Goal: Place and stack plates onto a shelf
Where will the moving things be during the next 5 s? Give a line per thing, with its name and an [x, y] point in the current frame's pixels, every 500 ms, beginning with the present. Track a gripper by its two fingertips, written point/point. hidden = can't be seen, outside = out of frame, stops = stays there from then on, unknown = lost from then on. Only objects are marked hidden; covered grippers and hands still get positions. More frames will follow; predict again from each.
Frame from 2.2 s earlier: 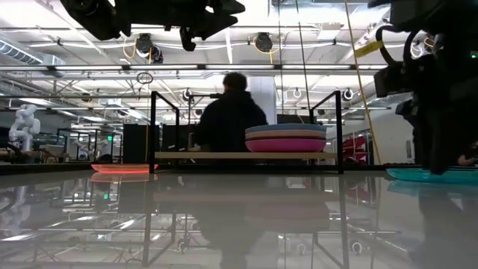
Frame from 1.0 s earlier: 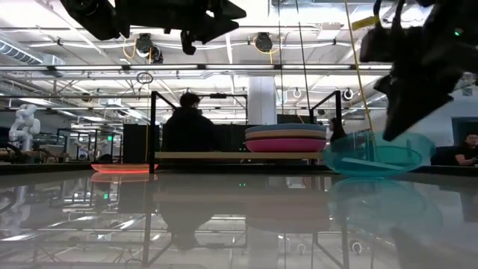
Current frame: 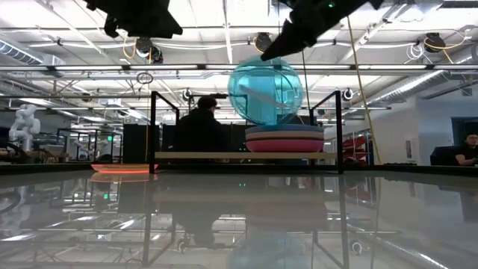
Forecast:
translucent teal plate: [265, 91] [234, 89] [212, 117] [210, 143] [208, 149] stops
robot's left gripper: [173, 35]/[183, 31] [174, 33]/[183, 29] [156, 47]/[165, 42] [157, 45]/[166, 39] [158, 42]/[166, 36] [170, 52]/[178, 44] [175, 50]/[182, 42] [129, 84]/[134, 84] [113, 131]/[115, 137] [111, 155]/[111, 163] [117, 158]/[115, 167]
robot's right gripper: [262, 64]/[262, 64] [229, 79]/[229, 79] [205, 111]/[205, 111] [203, 141]/[203, 141] [202, 142]/[203, 141] [253, 56]/[251, 58] [351, 28]/[344, 33] [377, 31]/[366, 39] [386, 23]/[373, 32] [384, 16]/[371, 25] [384, 22]/[372, 31]

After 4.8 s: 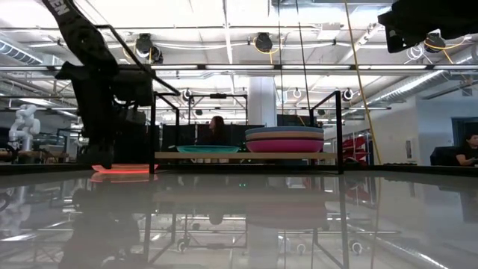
translucent orange plate: [124, 168] [125, 168] [122, 160] [114, 142] [107, 124] [144, 65] [207, 69] [216, 128] [211, 142] [206, 148] [206, 148]
robot's left gripper: [114, 158]/[112, 167] [115, 161]/[114, 169] [115, 170]/[115, 170] [101, 172]/[101, 172] [115, 115]/[115, 115] [149, 46]/[149, 46] [208, 68]/[208, 68] [215, 127]/[215, 127] [207, 135]/[208, 137] [225, 98]/[229, 99] [228, 29]/[231, 24]
robot's right gripper: [384, 20]/[372, 28] [386, 31]/[373, 39] [387, 32]/[375, 41] [387, 31]/[375, 40] [386, 24]/[374, 34] [392, 19]/[378, 29] [391, 13]/[377, 24] [392, 24]/[378, 34] [392, 24]/[378, 34] [394, 29]/[380, 39] [419, 35]/[401, 44]

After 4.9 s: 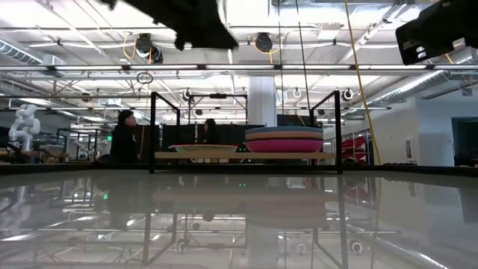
translucent pink plate: hidden hidden hidden hidden hidden hidden hidden hidden [475, 178] [363, 112] [264, 71]
robot's left gripper: [235, 48]/[239, 46] outside [213, 2]/outside [214, 7]/outside [215, 12]/[217, 5] [216, 18]/[219, 11] [217, 26]/[219, 19] [216, 46]/[219, 39] [217, 28]/[219, 19] [211, 2]/outside outside
robot's right gripper: [415, 35]/[397, 45] [368, 23]/[359, 32] [388, 38]/[376, 47] [456, 134]/[437, 143] outside/[464, 157] outside/[470, 199] outside outside outside [345, 110]/[345, 110] [275, 63]/[275, 63]

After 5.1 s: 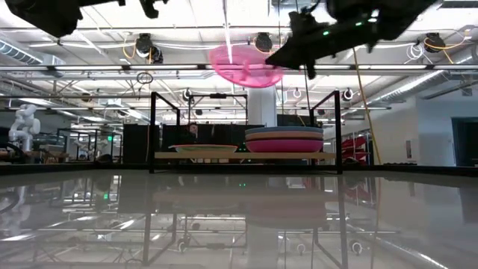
translucent pink plate: [246, 65] [209, 99] [211, 130] [206, 147] stops
robot's left gripper: outside outside [187, 4]/[191, 0] [187, 3]/outside [186, 0]/outside [186, 0]/outside [193, 2]/outside [149, 58]/[147, 52] [51, 119]/[40, 111] outside outside
robot's right gripper: [267, 67]/[267, 67] [231, 95]/[231, 95] [231, 124]/[231, 124] [225, 111]/[230, 116] [271, 43]/[268, 53] [363, 31]/[347, 44] [375, 20]/[357, 35] [373, 20]/[355, 36] [369, 22]/[353, 37] [367, 25]/[352, 40] [369, 31]/[353, 46]

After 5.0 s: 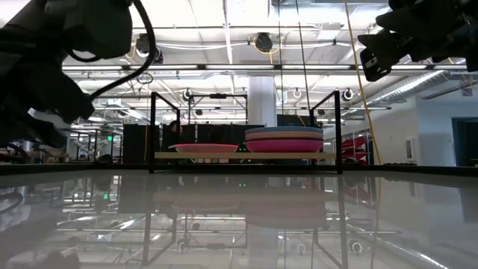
translucent green plate: hidden hidden hidden [229, 106] [216, 114] [207, 120] [199, 129] [189, 141] [189, 141] [201, 145] [206, 146]
robot's left gripper: outside outside [39, 167]/[39, 167] [205, 103]/[205, 103] [191, 104]/[191, 104] [186, 106]/[187, 106] [186, 106]/[189, 105] [189, 99]/[193, 98] [205, 107]/[208, 106] [196, 145]/[198, 147] [225, 129]/[227, 129]
robot's right gripper: [369, 31]/[353, 46] [369, 33]/[353, 47] [364, 34]/[350, 48] [361, 28]/[348, 41] [362, 28]/[348, 41] [362, 28]/[348, 40] [362, 24]/[348, 36] [362, 24]/[348, 36] [362, 21]/[347, 33] [362, 18]/[347, 30] [362, 25]/[348, 37]

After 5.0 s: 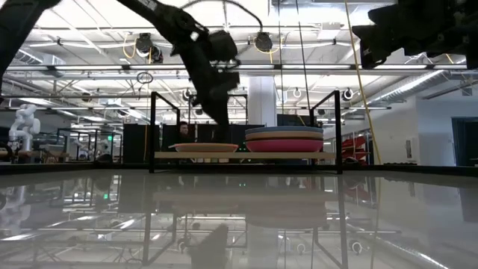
robot's left gripper: [225, 129]/[227, 129] [204, 29]/[207, 26] [174, 3]/outside [152, 39]/[149, 32] [133, 19]/[129, 12] [122, 41]/[120, 36] [124, 69]/[122, 64] [124, 78]/[121, 74] stops
robot's right gripper: [362, 25]/[348, 37] outside/[378, 15] [397, 28]/[384, 40] [383, 85]/[375, 93] [387, 51]/[377, 60] [384, 51]/[375, 58] [381, 75]/[374, 83] [381, 82]/[374, 90] [378, 88]/[377, 88] [378, 88]/[377, 88] [375, 49]/[375, 49]

